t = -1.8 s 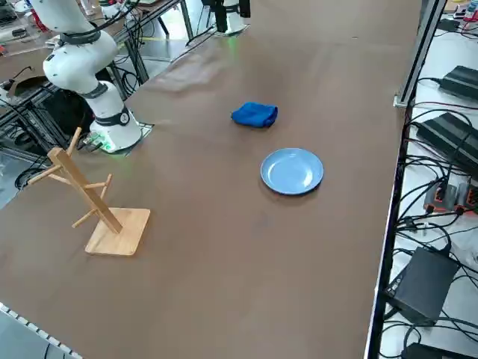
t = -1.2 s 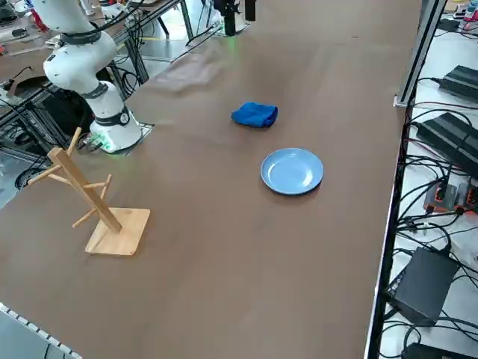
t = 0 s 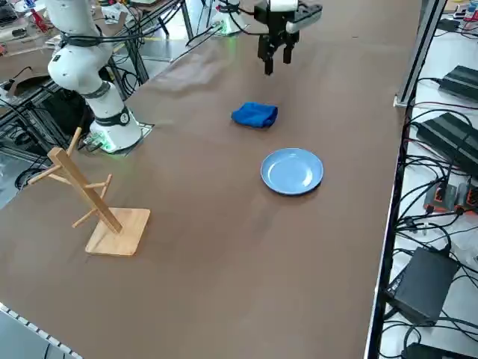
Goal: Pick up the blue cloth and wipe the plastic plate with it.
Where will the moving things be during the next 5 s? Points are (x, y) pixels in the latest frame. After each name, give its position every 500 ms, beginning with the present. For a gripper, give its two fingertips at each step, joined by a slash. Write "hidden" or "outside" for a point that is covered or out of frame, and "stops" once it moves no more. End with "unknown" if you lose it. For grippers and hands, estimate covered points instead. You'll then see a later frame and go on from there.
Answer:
blue cloth: (255, 114) (255, 114) (255, 114) (255, 115) (255, 115) (255, 116) (255, 116) (256, 116) (257, 117) (260, 110) (264, 103)
gripper: (268, 73)/(287, 62) (268, 92)/(283, 82) (262, 103)/(275, 93) (259, 111)/(273, 100) (257, 115)/(271, 104) (255, 119)/(267, 109) (257, 123)/(266, 116) (260, 123)/(264, 119) (265, 120)/(267, 119) (270, 118)/(272, 117) (271, 108)/(272, 107)

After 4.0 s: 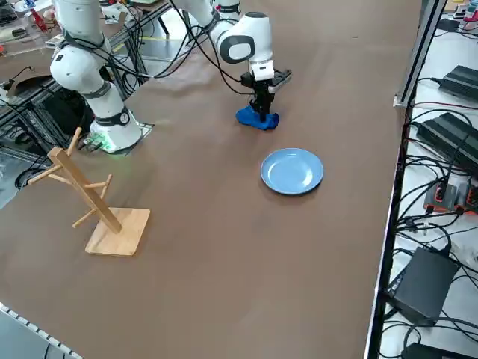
blue cloth: (257, 117) (260, 110) (264, 103) (267, 101) (270, 111) (272, 121) (275, 134) (277, 153) (278, 165) (278, 169) (278, 172)
gripper: (265, 120)/(267, 119) (270, 118)/(272, 117) (271, 108)/(272, 107) (273, 96)/(275, 95) (276, 97)/(277, 96) (281, 113)/(282, 111) (285, 136)/(286, 134) (286, 160)/(286, 158) (290, 170)/(291, 168) (290, 182)/(291, 180) (289, 184)/(290, 182)

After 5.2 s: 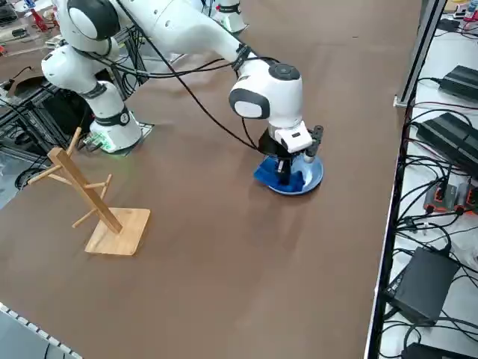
blue cloth: (278, 174) (283, 169) (288, 164) (294, 159) (291, 164) (289, 170) (287, 176) (280, 169) (281, 166) (289, 168) (297, 169)
gripper: (286, 182)/(287, 180) (285, 166)/(286, 164) (291, 160)/(292, 158) (302, 164)/(303, 162) (304, 173)/(305, 171) (299, 184)/(300, 182) (295, 184)/(296, 182) (285, 177)/(286, 175) (287, 167)/(288, 165) (298, 165)/(299, 162) (308, 174)/(309, 172)

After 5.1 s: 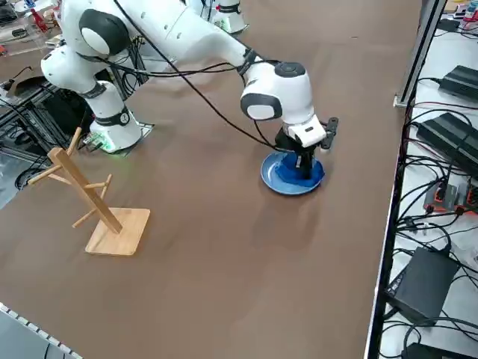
blue cloth: (300, 170) (299, 171) (298, 172) (297, 172) (297, 173) (296, 174) (294, 174) (290, 173) (290, 171) (294, 168) (296, 166)
gripper: (308, 177)/(309, 175) (305, 183)/(305, 180) (304, 183)/(305, 181) (304, 183)/(305, 181) (304, 183)/(305, 181) (305, 182)/(305, 180) (303, 182)/(304, 180) (298, 179)/(299, 177) (297, 177)/(298, 174) (300, 168)/(302, 166) (307, 175)/(308, 172)

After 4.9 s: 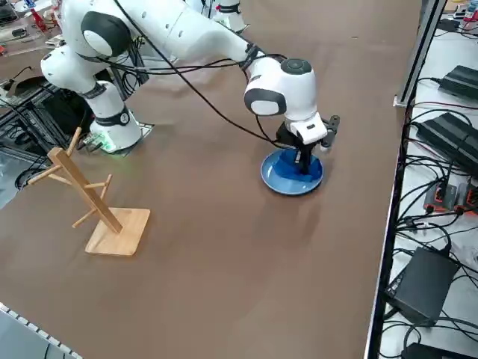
blue cloth: (297, 166) (292, 167) (288, 168) (287, 166) (290, 164) (290, 174) (287, 160) (284, 137) (281, 110) (278, 82) (264, 91)
gripper: (306, 172)/(307, 169) (303, 184)/(304, 182) (296, 183)/(297, 180) (295, 169)/(296, 166) (302, 168)/(303, 166) (302, 183)/(303, 181) (286, 180)/(287, 177) (292, 141)/(293, 139) (294, 97)/(295, 95) (287, 79)/(288, 78) (266, 86)/(267, 84)

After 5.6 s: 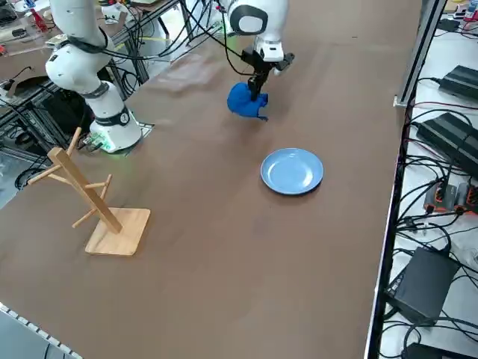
blue cloth: (246, 101) (252, 107) (257, 114) stops
gripper: (254, 99)/(256, 97) (258, 98)/(264, 91) (266, 99)/(278, 87) (282, 116)/(293, 102) (287, 115)/(300, 100) (264, 65)/(283, 51) (239, 46)/(263, 29) (233, 45)/(255, 30) (231, 44)/(253, 28) (231, 34)/(252, 19) (231, 30)/(252, 16)

